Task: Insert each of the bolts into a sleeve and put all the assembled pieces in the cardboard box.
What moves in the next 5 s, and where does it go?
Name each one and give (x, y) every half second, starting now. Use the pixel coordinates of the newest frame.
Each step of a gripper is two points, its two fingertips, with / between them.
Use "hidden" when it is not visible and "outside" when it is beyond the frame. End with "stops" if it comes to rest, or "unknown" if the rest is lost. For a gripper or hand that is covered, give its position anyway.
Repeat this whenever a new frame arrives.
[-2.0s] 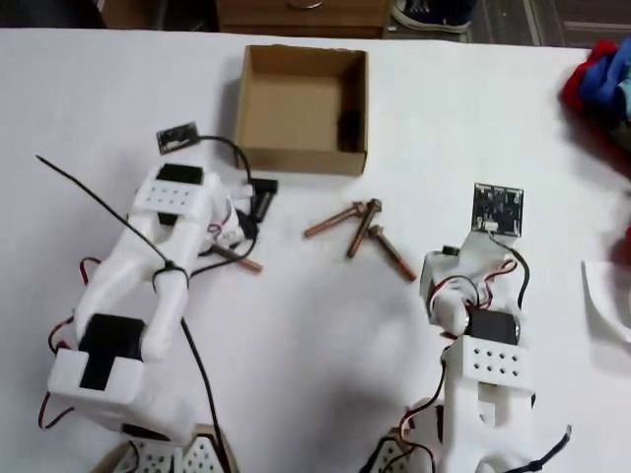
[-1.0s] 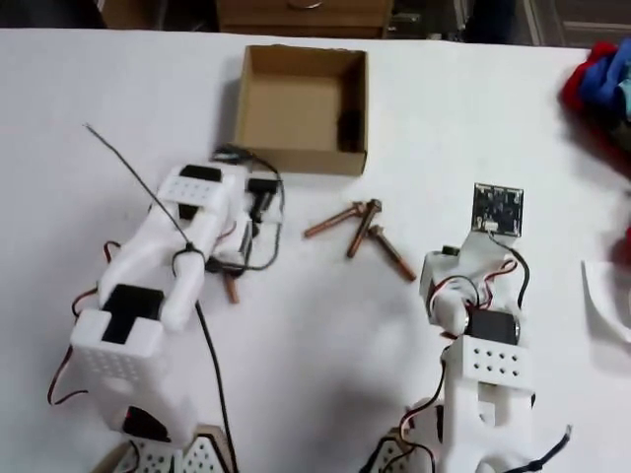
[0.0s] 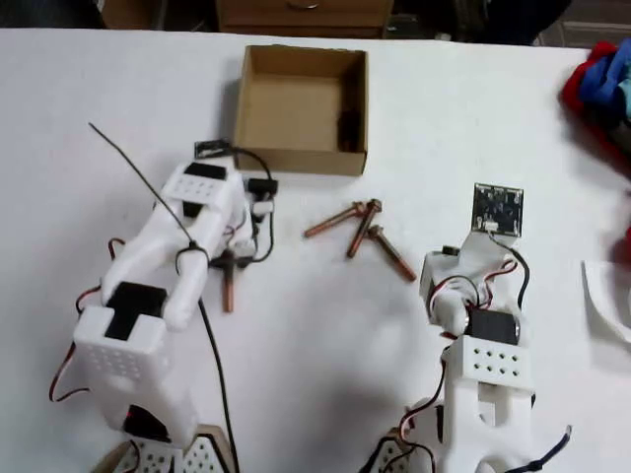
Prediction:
copper bolt: (228, 281) (233, 278) (226, 259) (252, 216) (285, 164) (309, 150) (335, 162) (353, 168) (358, 168) (361, 174) (362, 200)
black sleeve: (451, 261) (451, 261) (450, 263) (439, 265) (390, 232) (364, 209) (368, 208) (371, 208) (372, 208) (372, 208) (367, 209)
left gripper: (218, 261)/(241, 261) (224, 260)/(240, 260) (217, 239)/(231, 239) (243, 197)/(258, 200) (269, 143)/(288, 147) (289, 127)/(310, 131) (317, 138)/(338, 145) (336, 144)/(357, 152) (342, 142)/(364, 150) (345, 150)/(367, 158) (345, 178)/(366, 187)
right gripper: (441, 259)/(459, 260) (441, 259)/(459, 260) (440, 260)/(459, 261) (427, 262)/(448, 263) (378, 231)/(401, 226) (352, 208)/(376, 201) stops

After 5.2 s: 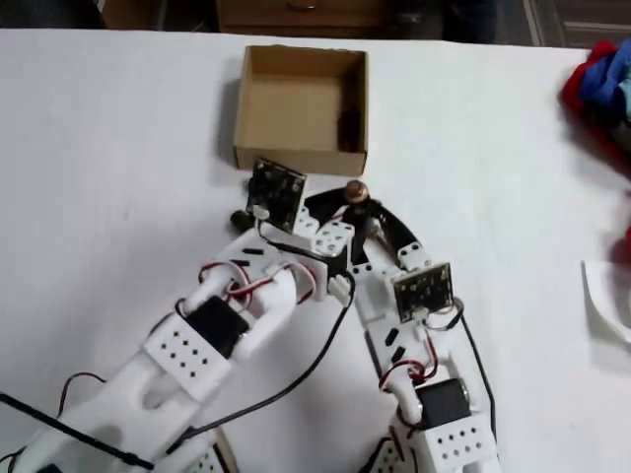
copper bolt: (363, 213) (368, 224) (372, 197) (377, 171) (382, 145) (363, 130) (344, 105) (334, 104) (331, 124) (332, 131) (333, 132)
black sleeve: (364, 210) (368, 213) (372, 187) (376, 160) (381, 134) hidden hidden hidden hidden hidden hidden
left gripper: (346, 191)/(366, 201) (335, 174)/(376, 185) (268, 184)/(314, 191) (200, 194)/(253, 197) (133, 204)/(191, 203) (129, 210)/(188, 209) (129, 223)/(185, 224) (133, 230)/(187, 232) (133, 230)/(187, 232) (130, 222)/(185, 223) (124, 209)/(181, 208)
right gripper: (354, 208)/(376, 202) (357, 209)/(380, 203) (361, 185)/(384, 180) (366, 160)/(387, 156) (371, 136)/(391, 133) (353, 123)/(373, 121) (335, 100)/(354, 99) (325, 100)/(343, 98) (322, 119)/(340, 117) (323, 122)/(344, 120) (325, 115)/(352, 112)

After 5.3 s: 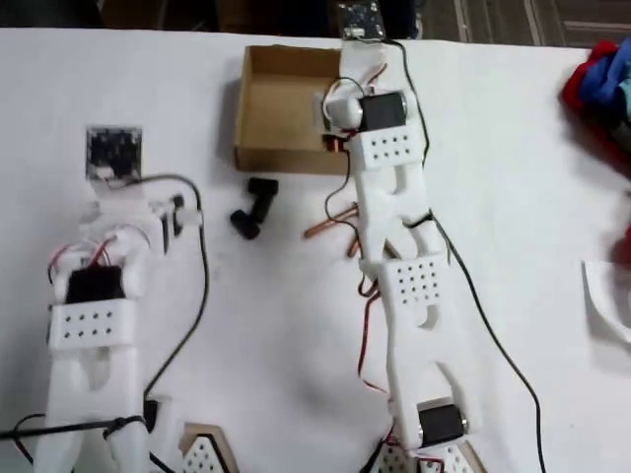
left gripper: (120, 201)/(178, 199) (96, 176)/(164, 170) (76, 161)/(151, 152) (73, 187)/(145, 179) (70, 214)/(139, 206) (74, 234)/(138, 230) (89, 244)/(145, 250) (104, 254)/(152, 271) (112, 260)/(156, 283) outside outside
right gripper: (326, 110)/(356, 107) (340, 111)/(373, 107) (352, 121)/(387, 115) (358, 167)/(392, 159) (363, 213)/(397, 202) (356, 236)/(388, 224) (328, 226)/(358, 212) (300, 216)/(327, 200) (273, 212)/(299, 194) (249, 216)/(275, 198) (225, 221)/(250, 201)

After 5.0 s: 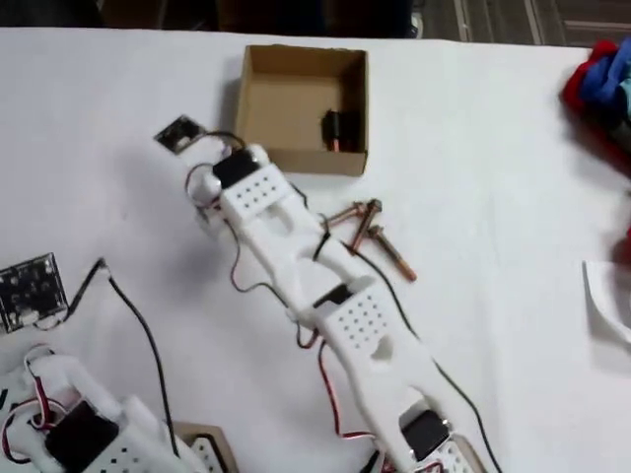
black sleeve: hidden hidden hidden hidden hidden hidden (405, 196) (445, 262) stops
left gripper: outside outside outside outside outside outside (116, 249)/(154, 267) (175, 238)/(212, 265) (258, 200)/(284, 233) (296, 191)/(320, 218) (307, 190)/(329, 215)
right gripper: (225, 221)/(250, 201) (229, 225)/(250, 208) (232, 229)/(250, 215) (236, 232)/(249, 219) (253, 205)/(268, 195) (303, 165)/(321, 158) (397, 202)/(417, 197) (435, 272)/(455, 271) (432, 274)/(451, 275) stops

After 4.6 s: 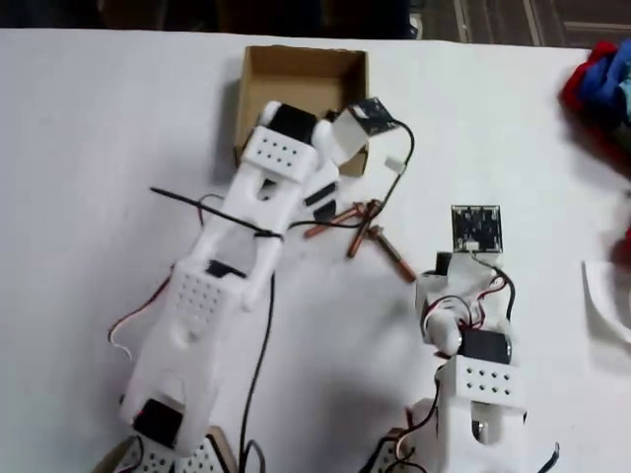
copper bolt: (335, 220) (335, 220) (335, 220) (335, 220) hidden hidden hidden (306, 245) (311, 235) (313, 214) (305, 211)
black sleeve: (444, 266) (445, 266) (452, 267) (452, 267) (452, 267) (452, 267) (452, 267) (452, 267) (452, 267) (450, 264) (424, 259)
left gripper: (302, 190)/(325, 216) (313, 193)/(334, 218) (337, 205)/(354, 230) (336, 210)/(350, 233) (330, 211)/(343, 229) (324, 212)/(337, 224) (315, 220)/(328, 229) (307, 230)/(321, 237) (312, 222)/(325, 230) (313, 197)/(327, 205) (301, 194)/(316, 202)
right gripper: (433, 275)/(453, 276) (434, 275)/(454, 276) (440, 276)/(460, 278) (440, 276)/(460, 278) (440, 276)/(460, 278) (440, 276)/(460, 278) (440, 276)/(460, 278) (440, 276)/(460, 278) (440, 275)/(461, 277) (438, 270)/(459, 271) (412, 265)/(434, 264)

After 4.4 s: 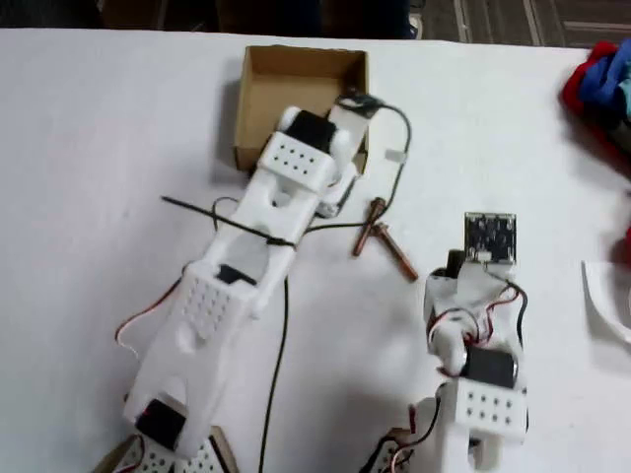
copper bolt: (314, 215) (306, 212) (298, 209) (299, 205) (318, 164) (345, 160) (360, 170) (367, 164) (381, 180) (376, 206) (379, 213)
black sleeve: (456, 265) (429, 260) (403, 255) (377, 232) (355, 223) (364, 221) (378, 218) stops
left gripper: (315, 198)/(329, 206) (304, 195)/(318, 203) (292, 192)/(307, 199) (289, 181)/(306, 189) (302, 138)/(324, 145) (331, 135)/(353, 142) (347, 144)/(370, 151) (354, 138)/(377, 145) (371, 154)/(392, 162) (366, 182)/(387, 190) (367, 190)/(420, 210)
right gripper: (443, 271)/(464, 273) (417, 266)/(439, 265) (391, 261)/(414, 258) (363, 235)/(386, 230) (341, 227)/(365, 221) (350, 226)/(374, 220) (364, 223)/(387, 218) stops

